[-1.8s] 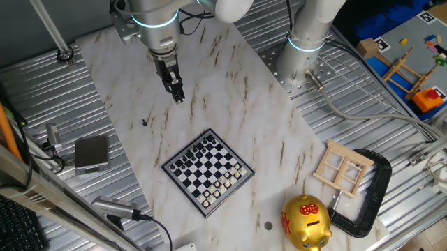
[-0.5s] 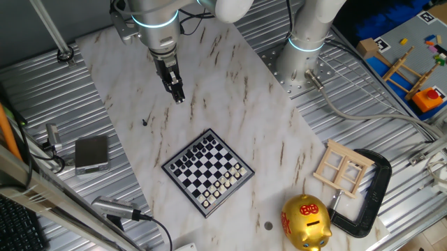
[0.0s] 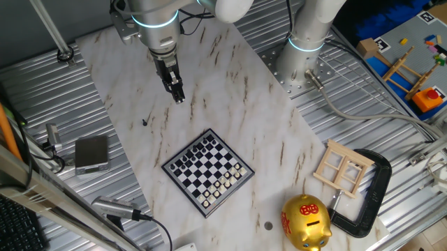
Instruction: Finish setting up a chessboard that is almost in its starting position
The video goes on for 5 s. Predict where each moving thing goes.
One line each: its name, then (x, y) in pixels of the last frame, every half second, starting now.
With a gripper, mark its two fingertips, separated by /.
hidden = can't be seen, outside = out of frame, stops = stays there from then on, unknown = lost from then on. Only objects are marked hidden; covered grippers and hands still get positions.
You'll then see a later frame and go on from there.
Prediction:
gripper: (179, 102)/(166, 79) (179, 102)/(165, 80) (177, 98)/(168, 87) (173, 93)/(173, 93) (173, 93)/(173, 93) (173, 93)/(173, 93) (173, 93)/(173, 93) (171, 94)/(171, 94) (157, 102)/(157, 102) (144, 110)/(144, 110) (142, 113)/(142, 113)

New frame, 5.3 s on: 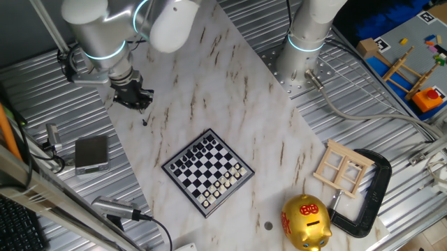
gripper: (142, 113)/(142, 113) (142, 113)/(142, 113) (142, 113)/(142, 113) (147, 114)/(138, 115) (146, 116)/(135, 117) (144, 119)/(138, 120) (144, 120)/(139, 121) (146, 120)/(141, 121) (146, 121)/(141, 122) stops

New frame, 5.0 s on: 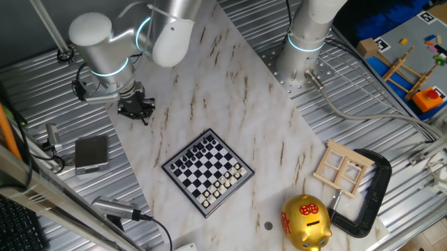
black chess piece: (145, 123) (147, 120) (149, 119) (150, 119) (152, 121) (155, 125) (166, 132) (168, 133) (168, 133) (169, 139) (171, 145)
gripper: (146, 122)/(145, 122) (148, 119)/(147, 119) (151, 117)/(150, 117) (151, 117)/(150, 117) (151, 118)/(150, 118) (159, 126)/(157, 125) (168, 131)/(167, 131) (169, 131)/(168, 131) (169, 132)/(168, 131) (170, 134)/(169, 134) (172, 144)/(171, 144)

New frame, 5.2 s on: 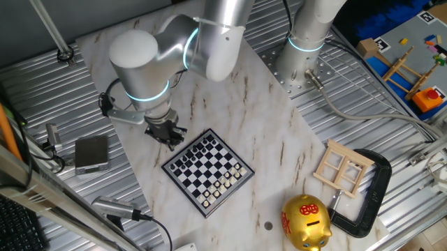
black chess piece: (171, 148) (172, 155) (174, 157) (176, 159) stops
gripper: (172, 147)/(171, 147) (174, 153)/(173, 153) (176, 157)/(175, 156) (176, 158)/(175, 157) (177, 157)/(176, 157) (177, 157)/(176, 157) (177, 157)/(176, 157) (177, 158)/(176, 158) stops

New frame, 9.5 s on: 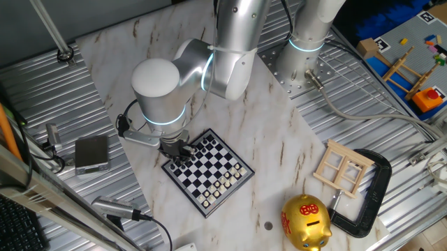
gripper: (182, 162)/(176, 161) (182, 162)/(176, 160) (182, 161)/(177, 160) (184, 160)/(178, 158) (182, 154)/(182, 154) (180, 145)/(180, 145) (180, 142)/(180, 142) (180, 142)/(180, 142) (174, 133)/(174, 133) (160, 116)/(160, 116) (158, 115)/(158, 115)

